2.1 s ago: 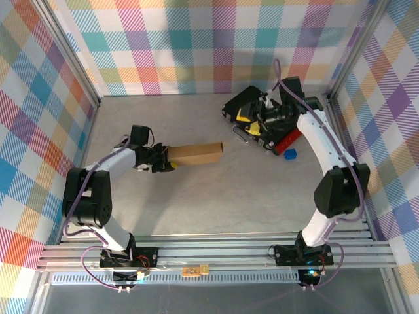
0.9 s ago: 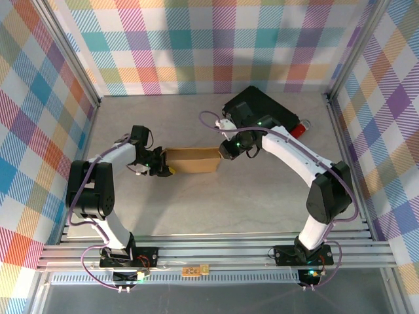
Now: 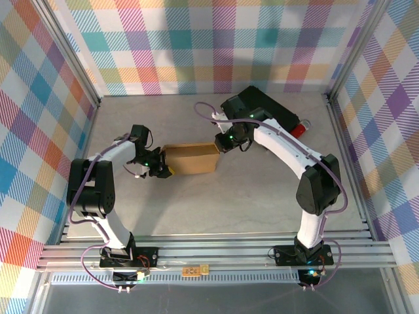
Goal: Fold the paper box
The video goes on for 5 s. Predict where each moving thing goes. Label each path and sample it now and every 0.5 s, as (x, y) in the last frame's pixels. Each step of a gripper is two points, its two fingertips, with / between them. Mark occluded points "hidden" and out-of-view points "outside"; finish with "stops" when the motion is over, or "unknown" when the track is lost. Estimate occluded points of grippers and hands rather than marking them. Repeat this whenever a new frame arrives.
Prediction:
robot's left gripper: (173, 173)/(172, 165) (173, 173)/(172, 165) (173, 173)/(172, 165) (173, 173)/(172, 165) (173, 172)/(172, 164) (173, 172)/(173, 165) (174, 174)/(172, 161) (161, 177)/(161, 158) (140, 144)/(146, 139) (152, 148)/(161, 147) (157, 146)/(160, 146)
robot's right gripper: (219, 147)/(221, 146) (219, 148)/(222, 147) (220, 146)/(220, 146) (219, 147)/(220, 147) (218, 145)/(218, 145) (218, 147)/(218, 147) (217, 145)/(218, 145) (215, 141)/(215, 141) stops

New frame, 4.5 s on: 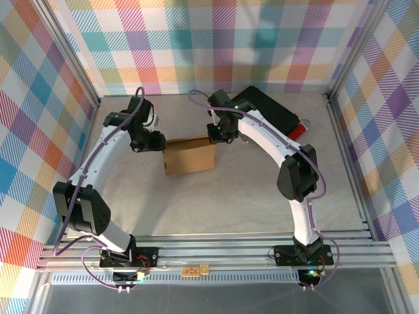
brown cardboard box: (189, 156) (189, 155) (189, 155) (190, 156) (191, 158) (193, 160) (195, 162) (198, 164) (200, 166) stops
robot's left gripper: (152, 148)/(161, 147) (157, 146)/(160, 146) (160, 142)/(160, 142) (164, 144)/(164, 144) (166, 143)/(166, 143) (167, 146)/(167, 146) (169, 157)/(169, 157) (170, 157)/(170, 157) (172, 158)/(172, 158) (172, 159)/(172, 159) (167, 163)/(178, 161)
robot's right gripper: (214, 141)/(215, 141) (214, 141)/(215, 141) (214, 142)/(215, 142) (215, 142)/(216, 142) (217, 143)/(217, 143) (217, 143)/(218, 143) (218, 146)/(219, 146) (213, 145)/(222, 144) (214, 145)/(229, 155) (214, 145)/(221, 163) (216, 153)/(220, 163)

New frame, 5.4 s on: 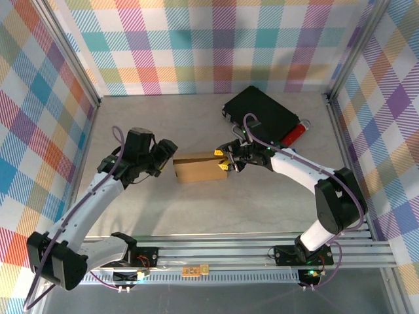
robot's left gripper: (166, 163)/(175, 150) (177, 165)/(178, 158) (179, 161)/(179, 159) (179, 161)/(179, 160) (179, 172)/(180, 165) (175, 203)/(178, 197) (131, 161)/(145, 140) (111, 182)/(134, 172) (126, 165)/(147, 159) (126, 169)/(148, 164) (128, 153)/(150, 149)
robot's right gripper: (216, 154)/(219, 163) (216, 154)/(219, 162) (222, 151)/(226, 162) (226, 156)/(227, 159) (227, 164)/(230, 169) (237, 190)/(242, 193) (278, 142)/(302, 153) (287, 168)/(312, 174) (272, 161)/(295, 160) (277, 159)/(299, 159) (277, 148)/(299, 148)

